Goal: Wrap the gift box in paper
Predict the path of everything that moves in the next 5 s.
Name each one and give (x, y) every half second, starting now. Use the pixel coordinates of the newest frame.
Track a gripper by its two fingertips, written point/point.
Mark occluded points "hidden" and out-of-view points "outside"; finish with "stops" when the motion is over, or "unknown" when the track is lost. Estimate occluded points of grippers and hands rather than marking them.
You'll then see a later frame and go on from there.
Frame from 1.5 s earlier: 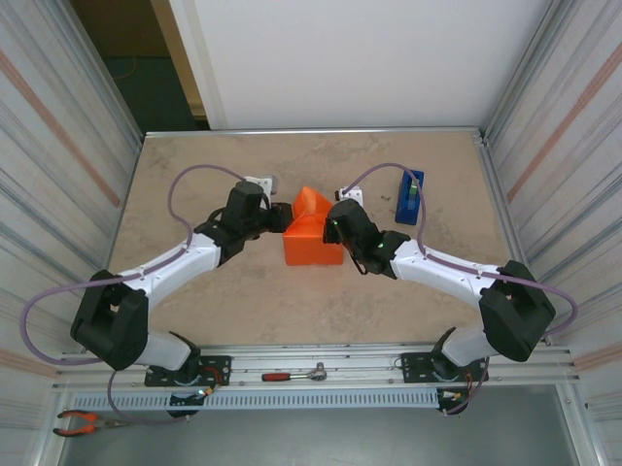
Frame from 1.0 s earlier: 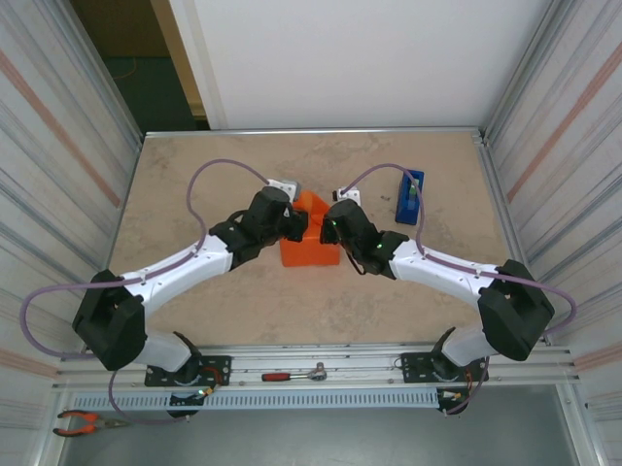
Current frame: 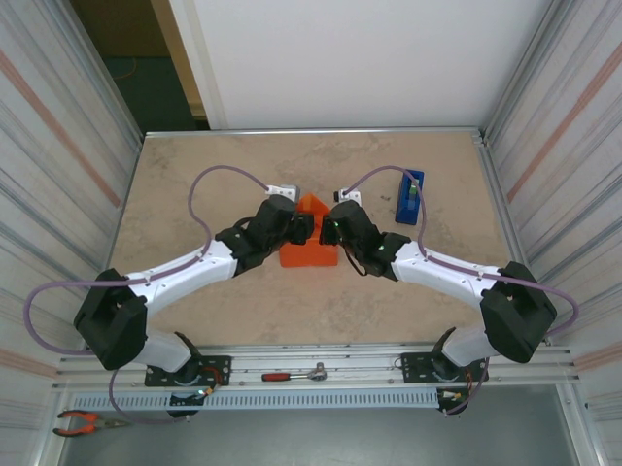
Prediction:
robot's right gripper: (327, 220)/(327, 220) (326, 220)/(326, 220) (340, 225)/(340, 225) (344, 205)/(344, 205) (325, 203)/(326, 204) (336, 203)/(348, 209) (332, 215)/(344, 219) (330, 219)/(342, 222) (330, 218)/(340, 221) (341, 202)/(352, 206) (320, 199)/(320, 199)

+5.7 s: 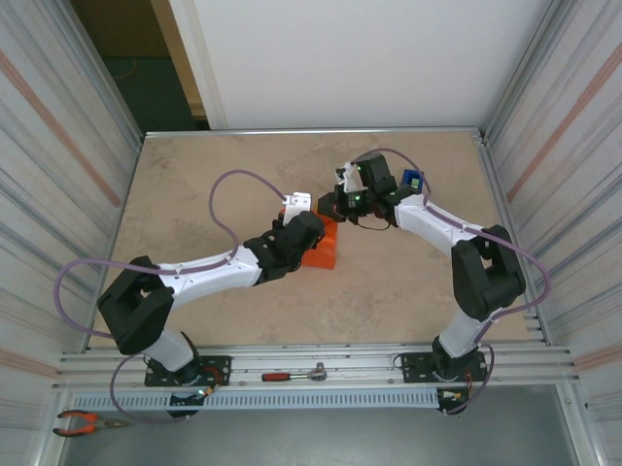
gift box in orange wrapping paper: (308, 236) (307, 237) (307, 239) (306, 239) (306, 239) (307, 240) (308, 243) (308, 244) (310, 248) (311, 250) (311, 253)
robot's left gripper: (293, 216)/(307, 218) (293, 217)/(307, 218) (293, 218)/(307, 220) (265, 168)/(281, 166) (298, 186)/(302, 186) (307, 208)/(308, 208) (306, 215)/(306, 215) (302, 217)/(303, 217) (301, 227)/(301, 227) (300, 231)/(300, 231) (297, 240)/(297, 240)

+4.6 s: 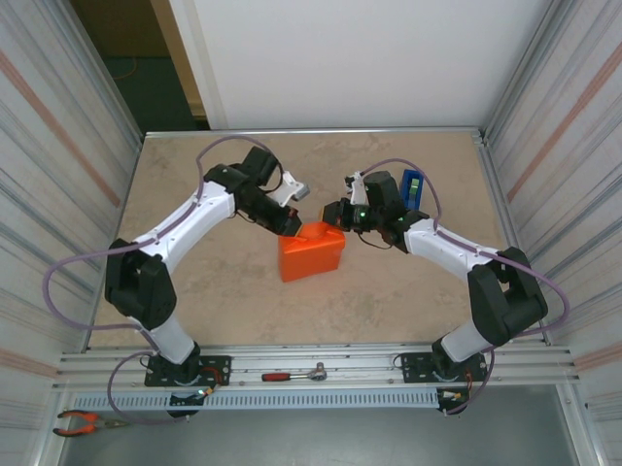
robot's left gripper: (300, 232)/(300, 232) (297, 241)/(297, 242) (298, 244)/(298, 244) (298, 244)/(298, 244) (293, 224)/(294, 224) (306, 245)/(306, 245) (306, 252)/(306, 252) (305, 250)/(305, 250) (304, 249)/(304, 249) (298, 234)/(299, 234) (283, 244)/(284, 244)
robot's right gripper: (321, 216)/(321, 216) (318, 218)/(318, 218) (318, 214)/(318, 214) (307, 231)/(307, 231) (309, 235)/(309, 235) (308, 234)/(308, 234) (309, 233)/(309, 233) (311, 235)/(311, 235) (313, 247)/(313, 247) stops

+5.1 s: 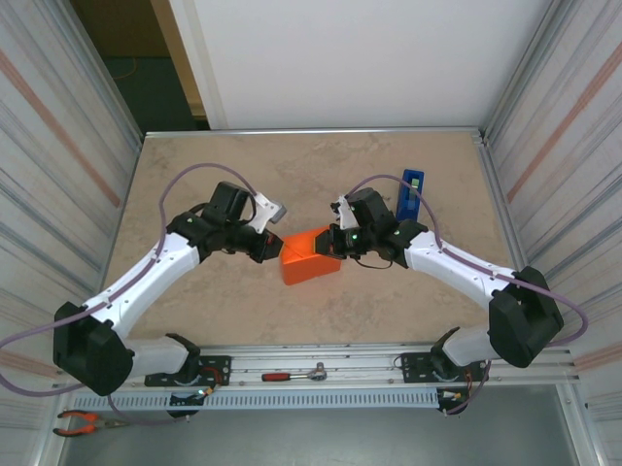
robot's left gripper: (283, 247)/(283, 247) (284, 253)/(284, 253) (287, 255)/(287, 255) (297, 242)/(297, 242) (307, 243)/(307, 243) (305, 251)/(305, 251) (305, 251)/(305, 251) (299, 244)/(299, 244) stops
robot's right gripper: (314, 247)/(314, 247) (314, 247)/(314, 247) (314, 248)/(314, 248) (314, 247)/(314, 247) (314, 247)/(314, 247) (315, 247)/(315, 247) (327, 190)/(348, 199) (338, 172)/(363, 184) (334, 169)/(358, 179) (331, 164)/(352, 174) (425, 178)/(434, 195)

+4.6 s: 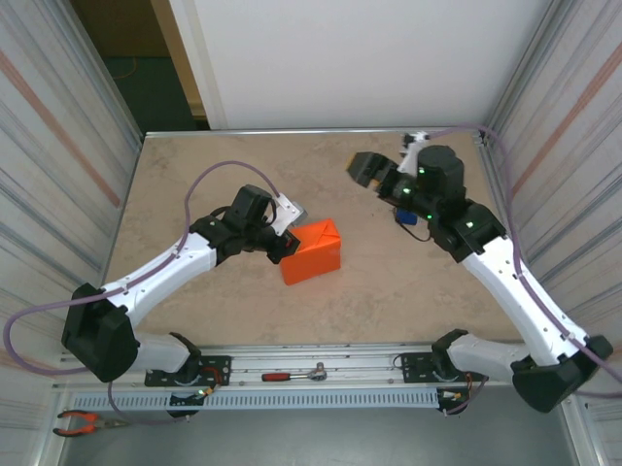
piece of clear tape: hidden hidden hidden (411, 203) (411, 203) (411, 203) (411, 205) (410, 209) (410, 213) (409, 216) (408, 218)
robot's right gripper: (351, 161)/(372, 173) (427, 185)/(433, 199) (419, 195)/(422, 205) (413, 195)/(416, 202) (413, 198)/(415, 202) (413, 198)/(413, 198) (411, 192)/(411, 192) (411, 204)/(411, 204) (410, 213)/(410, 213) (411, 215)/(411, 215) (410, 219)/(410, 219)

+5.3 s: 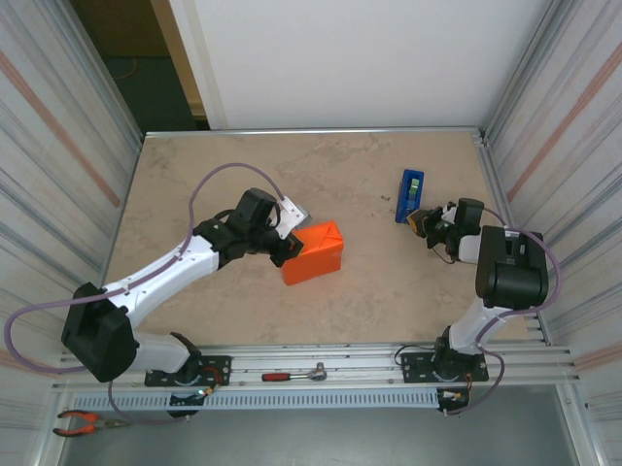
piece of clear tape: (407, 218) (398, 226) (395, 218) (353, 218) (329, 231) (318, 237) (315, 241) (313, 243) stops
robot's right gripper: (408, 217)/(408, 217) (399, 223)/(399, 223) (396, 213)/(396, 213) (355, 213)/(355, 213) (330, 228)/(330, 228) (318, 234)/(318, 234) (315, 237)/(315, 237) (312, 239)/(312, 239) stops

